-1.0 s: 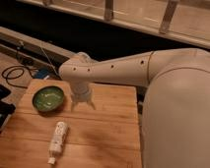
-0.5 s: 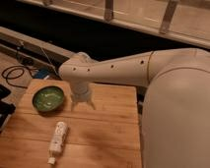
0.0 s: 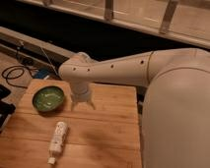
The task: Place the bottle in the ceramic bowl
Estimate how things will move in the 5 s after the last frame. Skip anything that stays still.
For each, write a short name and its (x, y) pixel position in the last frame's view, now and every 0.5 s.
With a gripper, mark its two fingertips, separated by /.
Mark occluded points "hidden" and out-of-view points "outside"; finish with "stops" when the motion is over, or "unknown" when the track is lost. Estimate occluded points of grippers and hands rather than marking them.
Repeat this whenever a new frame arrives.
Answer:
white plastic bottle: (58, 141) (58, 141) (58, 141) (58, 141) (58, 141) (58, 141) (58, 141) (58, 141) (58, 141) (60, 143) (62, 138)
robot's right gripper: (74, 110)/(94, 108) (74, 110)/(94, 108) (74, 110)/(94, 108) (67, 123)/(87, 118) (56, 133)/(77, 126) (57, 132)/(78, 127) (57, 133)/(77, 128) (55, 134)/(75, 129) (52, 137)/(72, 132) (52, 139)/(69, 135) (59, 136)/(62, 136)

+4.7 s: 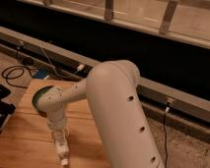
white plastic bottle: (61, 143) (63, 134) (65, 125) (67, 116) (64, 112) (61, 108) (60, 104) (60, 100) (59, 95) (55, 93) (54, 92)
robot's right gripper: (54, 139)/(65, 136) (60, 133)/(62, 132) (67, 118)/(69, 118) (62, 112)/(64, 111) (62, 111)/(63, 111) (58, 108)/(59, 107) (42, 97)/(44, 97) (44, 92)/(45, 91) (52, 92)/(53, 91) (46, 90)/(47, 89) (44, 94)/(49, 87)

